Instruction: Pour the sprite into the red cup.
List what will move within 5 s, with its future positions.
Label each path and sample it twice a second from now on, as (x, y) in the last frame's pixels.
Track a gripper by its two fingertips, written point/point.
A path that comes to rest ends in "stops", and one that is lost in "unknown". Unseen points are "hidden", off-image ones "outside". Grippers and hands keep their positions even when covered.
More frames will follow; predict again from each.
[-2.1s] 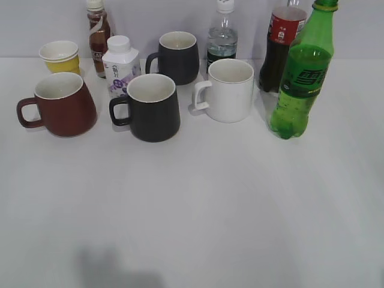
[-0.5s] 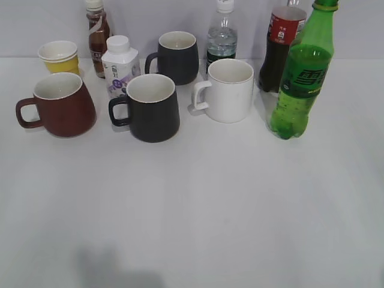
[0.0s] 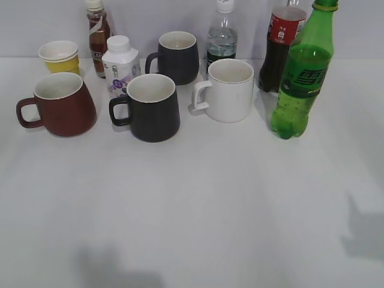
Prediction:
red mug: (62, 104) (62, 104) (62, 104) (62, 104) (64, 101) (67, 105) (69, 106) (71, 107) (104, 130) (143, 151) (155, 140)
green Sprite bottle: (304, 72) (304, 72) (304, 72) (304, 72) (304, 72) (304, 72) (305, 71) (306, 70) (305, 67) (291, 34) (269, 19)
robot's left gripper: outside outside outside (12, 112)/(28, 114) (30, 99)/(44, 100) (43, 96)/(47, 96) (11, 76)/(16, 77) (7, 63)/(12, 65) (86, 96)/(90, 99) (124, 122)/(128, 125) (136, 111)/(139, 113)
robot's right gripper: outside outside outside outside outside (370, 92)/outside (309, 82)/(351, 74) (278, 86)/(313, 80) (279, 82)/(302, 77) (266, 57)/(287, 40) (252, 49)/(266, 22)

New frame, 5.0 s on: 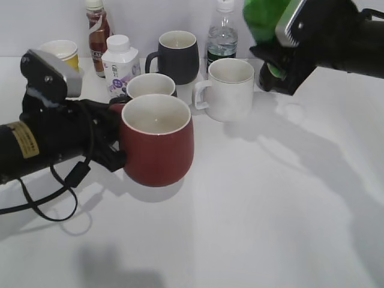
red mug: (154, 139) (173, 144) (193, 148) (205, 151) (207, 154) (208, 161) (208, 165) stops
green Sprite bottle: (269, 18) (265, 33) (261, 48) (259, 60) (259, 64) (261, 64) (261, 62) (260, 60) (259, 59) stops
robot's left gripper: (135, 112)/(138, 115) (163, 119)/(166, 122) (179, 114)/(182, 117) (189, 116)/(192, 119) (193, 117)/(196, 121) (195, 121)/(198, 125) (193, 126)/(196, 129) stops
robot's right gripper: (253, 46)/(269, 20) (247, 60)/(255, 30) (249, 63)/(253, 31) (253, 63)/(253, 32) (255, 62)/(251, 32) (255, 61)/(251, 32) (256, 57)/(252, 28) (254, 55)/(250, 26) (253, 54)/(248, 24) stops

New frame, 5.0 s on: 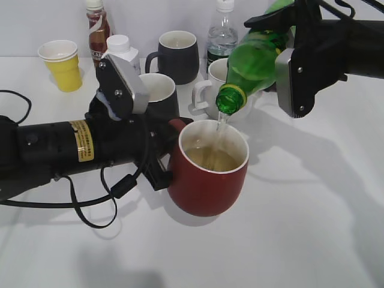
red mug: (208, 167) (207, 165) (185, 124) (105, 67) (62, 63) (54, 81) (61, 94) (68, 96) (68, 98) stops
green Sprite bottle: (258, 57) (258, 54) (260, 29) (280, 7) (309, 10) (339, 25) (325, 31) (316, 35) (309, 48) (304, 57) (303, 62)
robot's left gripper: (193, 127)/(196, 130) (193, 127)/(196, 130) (174, 94)/(177, 97) (78, 41)/(83, 43) (7, 44)/(11, 45) (26, 73)/(30, 74) (33, 88)/(37, 88) (42, 87)/(46, 88) (38, 92)/(50, 94) (28, 99)/(42, 101) (18, 106)/(33, 108)
robot's right gripper: (252, 52)/(248, 22) (251, 52)/(249, 21) (243, 53)/(253, 22) (256, 2)/outside outside (314, 30)/(338, 29) (298, 41)/(320, 37) (290, 47)/(311, 40) (284, 59)/(305, 52) (275, 70)/(295, 63) (270, 79)/(294, 72)

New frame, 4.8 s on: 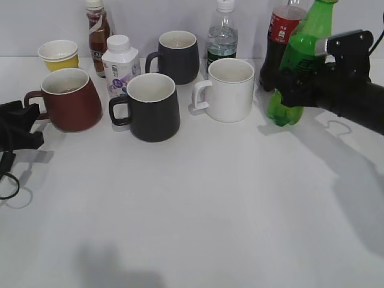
green Sprite bottle: (303, 60) (304, 64) (306, 67) stops
robot's left gripper: (22, 106)/(37, 108) (18, 111)/(33, 112) (14, 110)/(29, 111) outside/(9, 117) outside outside stops
robot's right gripper: (272, 77)/(292, 70) (270, 80)/(295, 73) (279, 98)/(305, 90) (294, 111)/(322, 105) (300, 121)/(329, 117) (360, 91)/outside outside outside outside stops

